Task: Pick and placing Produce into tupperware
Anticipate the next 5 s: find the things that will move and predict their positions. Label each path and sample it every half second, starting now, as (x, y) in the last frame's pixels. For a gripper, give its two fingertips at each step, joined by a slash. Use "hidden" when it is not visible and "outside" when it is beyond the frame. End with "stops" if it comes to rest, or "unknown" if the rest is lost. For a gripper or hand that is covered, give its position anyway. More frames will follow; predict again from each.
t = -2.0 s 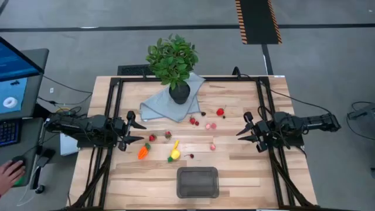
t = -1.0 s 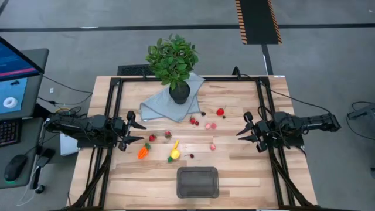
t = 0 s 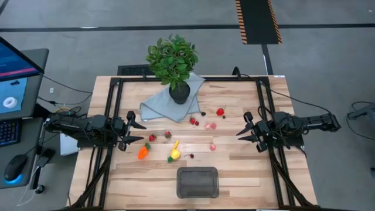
robot's left gripper: (147, 129)/(145, 137) (134, 99)/(140, 105) (134, 99)/(140, 105) (134, 99)/(140, 105) (134, 99)/(140, 105) (134, 99)/(140, 105) (145, 113)/(147, 119) (147, 120)/(147, 126) (146, 116)/(147, 122) stops
robot's right gripper: (238, 139)/(237, 135) (238, 139)/(237, 135) (238, 139)/(237, 135) (238, 139)/(237, 135) (238, 139)/(237, 135) (238, 137)/(237, 133) (240, 127)/(238, 124) (235, 119)/(235, 116) (220, 120)/(220, 117) (202, 135)/(202, 131) (197, 152)/(197, 142)

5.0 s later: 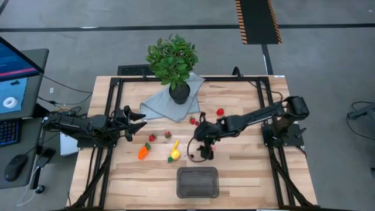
robot's right gripper: (197, 152)/(197, 142) (194, 162)/(193, 152) (193, 161)/(192, 151) (192, 162)/(192, 152) (192, 164)/(191, 154) (193, 160)/(192, 150) (192, 160)/(191, 151) (192, 159)/(191, 149) (194, 159)/(193, 150) (192, 158)/(191, 152) (192, 159)/(192, 157)

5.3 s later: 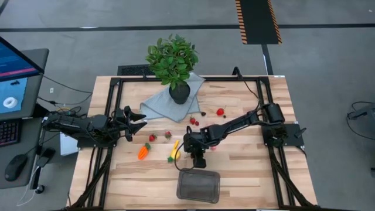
dark red cherry: (192, 156) (192, 162) (192, 168) (192, 178) (193, 188) hidden (208, 189) stops
robot's left gripper: (147, 116)/(147, 123) (147, 116)/(147, 122) (147, 116)/(147, 123) (147, 117)/(147, 124) (148, 119)/(148, 126) (148, 120)/(148, 126) (148, 119)/(148, 126) (150, 121)/(151, 128) (163, 130)/(165, 136) (171, 142)/(175, 149) (172, 144)/(176, 151)
robot's right gripper: (192, 157)/(192, 155) (191, 150)/(191, 148) (192, 168)/(192, 165) (194, 185)/(194, 183) (193, 192)/(193, 183) (192, 186)/(190, 175) (194, 163)/(193, 152) (205, 147)/(205, 136) (216, 141)/(216, 131) (222, 143)/(221, 133) (224, 148)/(223, 138)

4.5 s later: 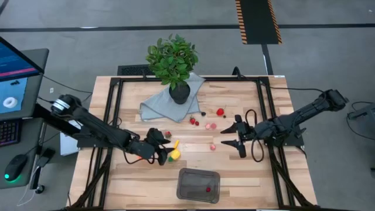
robot's left gripper: (171, 142)/(175, 149) (172, 144)/(176, 151) (170, 145)/(176, 155) (171, 148)/(177, 158) (169, 145)/(176, 155) (171, 148)/(177, 158) (171, 149)/(177, 158) (172, 150)/(176, 157) (173, 150)/(177, 156) (175, 148)/(178, 154) (183, 155)/(184, 162)
robot's right gripper: (222, 143)/(221, 133) (224, 148)/(223, 138) (225, 150)/(224, 140) stops

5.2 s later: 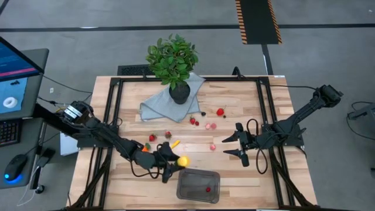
yellow toy pineapple: (182, 161) (180, 172) (182, 176) (189, 182) (191, 183) (204, 188) (207, 189) stops
robot's left gripper: (184, 160)/(185, 167) (183, 170)/(182, 178) (185, 175)/(183, 183) (191, 180)/(190, 188) (193, 178)/(191, 189) (196, 177)/(192, 189) (181, 154)/(178, 168) (159, 140)/(156, 153) (151, 133)/(148, 146) stops
robot's right gripper: (223, 151)/(222, 142) (223, 151)/(222, 142) (223, 151)/(222, 141) (223, 150)/(222, 140) (223, 150)/(223, 140) (222, 145)/(222, 135) (220, 142)/(221, 133) (220, 130)/(222, 121) (221, 133)/(223, 125) (217, 140)/(219, 132) (213, 149)/(214, 141)

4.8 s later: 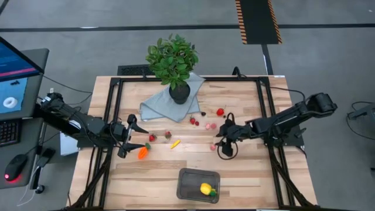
small pink peach: (213, 147) (213, 147) (211, 146) (209, 145) (202, 145) (196, 163) (193, 180) (192, 179) stops
robot's right gripper: (215, 145)/(216, 137) (212, 150)/(213, 143) (212, 149)/(213, 145) (208, 146)/(208, 144) (202, 148)/(201, 145) (197, 167)/(196, 164) (195, 182)/(194, 179) (195, 183)/(194, 180) (195, 186)/(194, 178) (193, 186)/(190, 177) (197, 174)/(194, 166)

